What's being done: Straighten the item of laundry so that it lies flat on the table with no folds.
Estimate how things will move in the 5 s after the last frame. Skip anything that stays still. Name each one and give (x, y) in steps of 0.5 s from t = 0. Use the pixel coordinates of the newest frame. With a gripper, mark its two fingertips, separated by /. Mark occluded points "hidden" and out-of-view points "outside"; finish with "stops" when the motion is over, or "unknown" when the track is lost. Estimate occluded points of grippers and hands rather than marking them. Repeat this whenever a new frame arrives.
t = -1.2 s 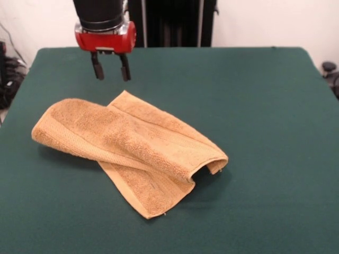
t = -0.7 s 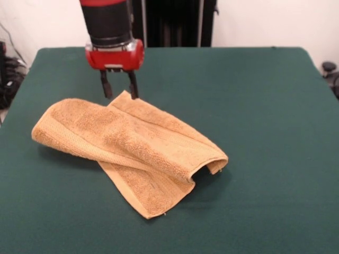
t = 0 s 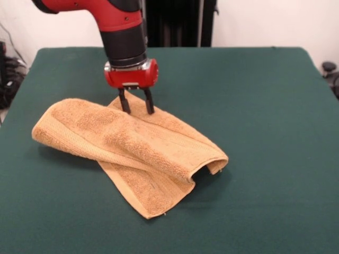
gripper: (148, 113)/(131, 113) (148, 113)/(131, 113) (150, 112)/(133, 112) (162, 108)/(145, 108) (208, 99)/(191, 101) (237, 96)/(218, 98) (225, 99)/(206, 100) (216, 112)/(198, 112) (216, 112)/(198, 112) (216, 112)/(198, 112) (206, 110)/(188, 110)

